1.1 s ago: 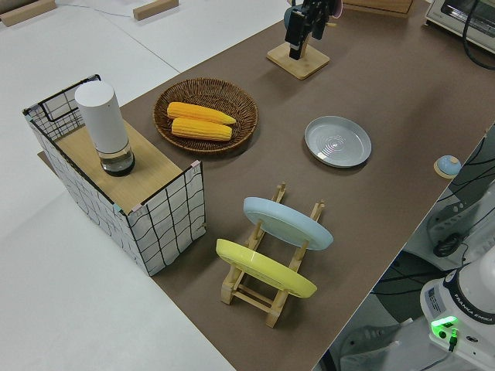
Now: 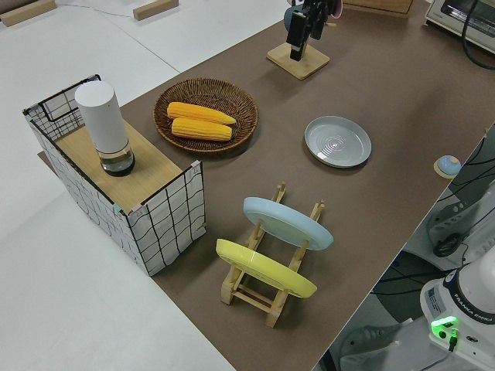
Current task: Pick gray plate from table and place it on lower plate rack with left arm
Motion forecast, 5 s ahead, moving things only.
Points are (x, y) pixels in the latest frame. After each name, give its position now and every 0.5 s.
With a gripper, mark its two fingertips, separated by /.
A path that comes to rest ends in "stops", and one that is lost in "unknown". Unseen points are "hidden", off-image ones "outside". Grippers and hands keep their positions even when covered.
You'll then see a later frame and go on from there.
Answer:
gray plate: (338, 141) (338, 141) (338, 141) (338, 141) (338, 141) (338, 141) (338, 141) (338, 140) (336, 137) (330, 131) (324, 125)
robot's left gripper: (313, 40)/(295, 60) (313, 40)/(296, 60) (314, 47)/(298, 67) (309, 76)/(293, 96) (316, 107)/(301, 128) (330, 128)/(317, 149) (330, 146)/(319, 166) (328, 157)/(322, 168) (324, 153)/(323, 155) (317, 133)/(317, 134) (312, 134)/(312, 135)

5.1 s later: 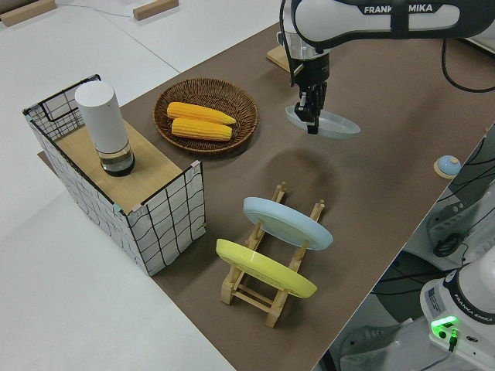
gray plate: (323, 123) (312, 142) (308, 161) (307, 174) (303, 179) (297, 181) (295, 183) (300, 186) (305, 189) stops
robot's left gripper: (312, 135)/(311, 135) (302, 136)/(302, 136) (298, 150)/(297, 149) (300, 162)/(300, 162) (300, 163)/(299, 163) (300, 165)/(298, 162) (305, 160)/(300, 153) (322, 114)/(317, 115) (331, 67)/(325, 80) (314, 41)/(311, 60) (318, 34)/(298, 49)

